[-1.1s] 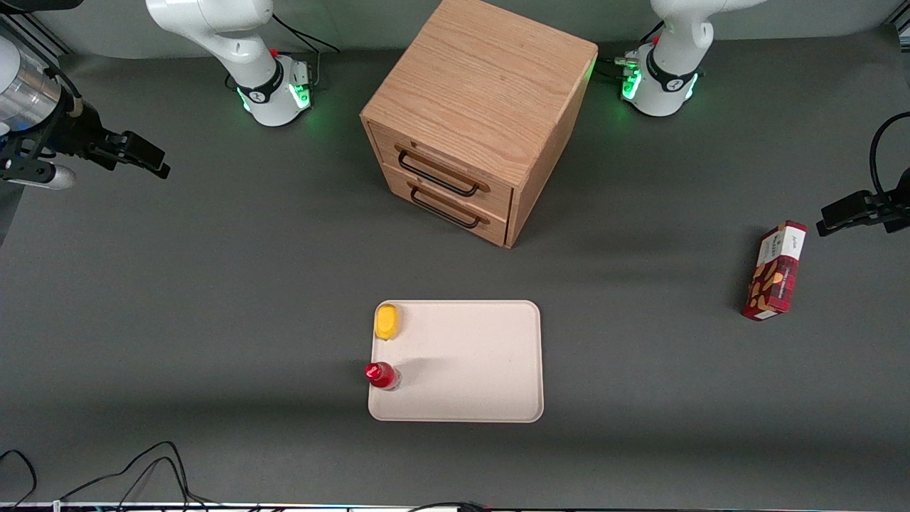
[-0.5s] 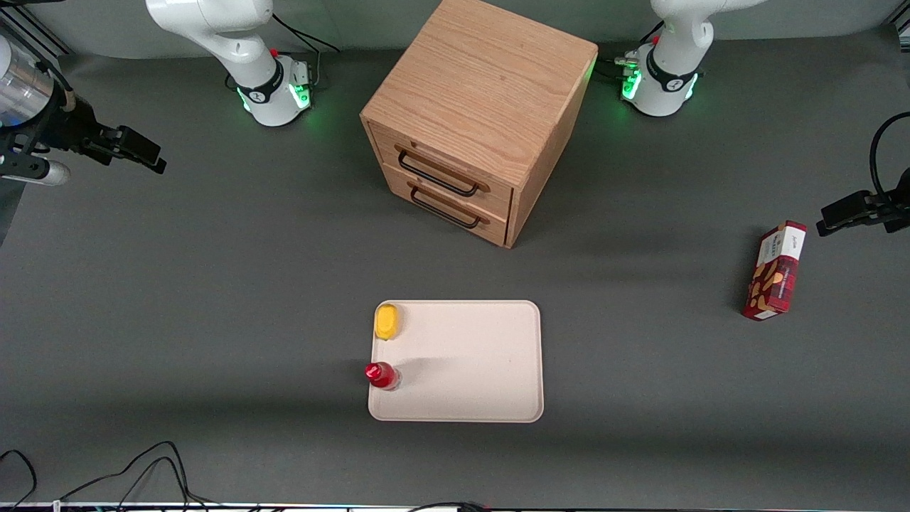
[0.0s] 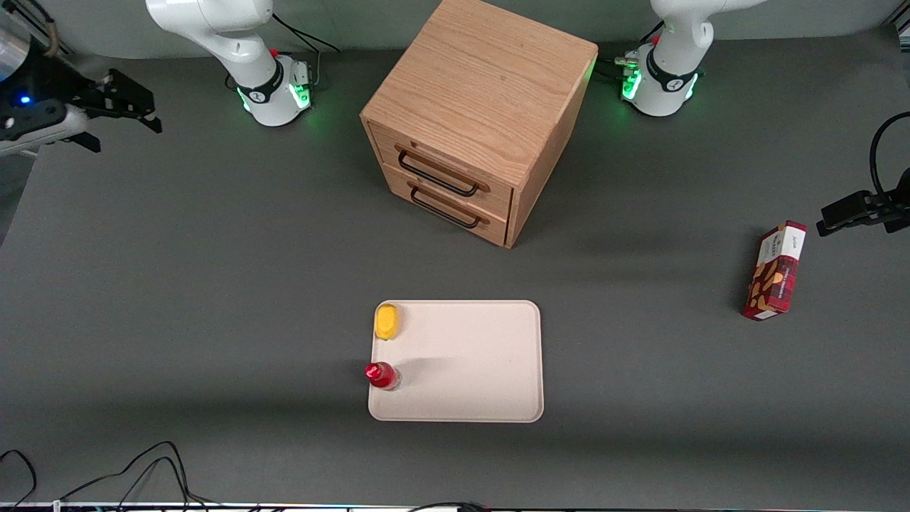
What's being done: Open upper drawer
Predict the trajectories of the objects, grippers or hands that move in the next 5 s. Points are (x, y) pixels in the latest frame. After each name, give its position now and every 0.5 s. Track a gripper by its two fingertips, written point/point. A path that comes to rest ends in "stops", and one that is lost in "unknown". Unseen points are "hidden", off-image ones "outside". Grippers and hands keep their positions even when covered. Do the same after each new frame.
wooden upper drawer with black handle: (469, 125) (469, 125) (469, 125) (469, 125) (469, 125) (457, 146) (442, 169) (427, 193) (413, 217) stops
gripper: (106, 147)/(162, 129) (275, 160)/(310, 116) (387, 203)/(409, 160) (418, 214)/(437, 175) (423, 212)/(442, 174) (405, 239)/(426, 201) (383, 271)/(406, 233) (351, 298)/(375, 259) (340, 318)/(362, 276) (328, 334)/(349, 288) (218, 302)/(257, 251)

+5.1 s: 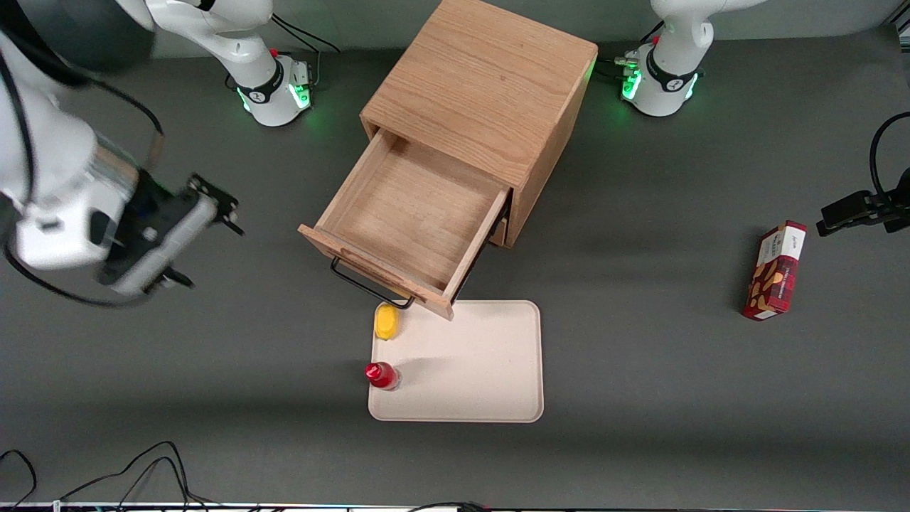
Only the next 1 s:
gripper: (193, 282)/(240, 234) (99, 143)/(163, 124) (112, 124)/(165, 119)

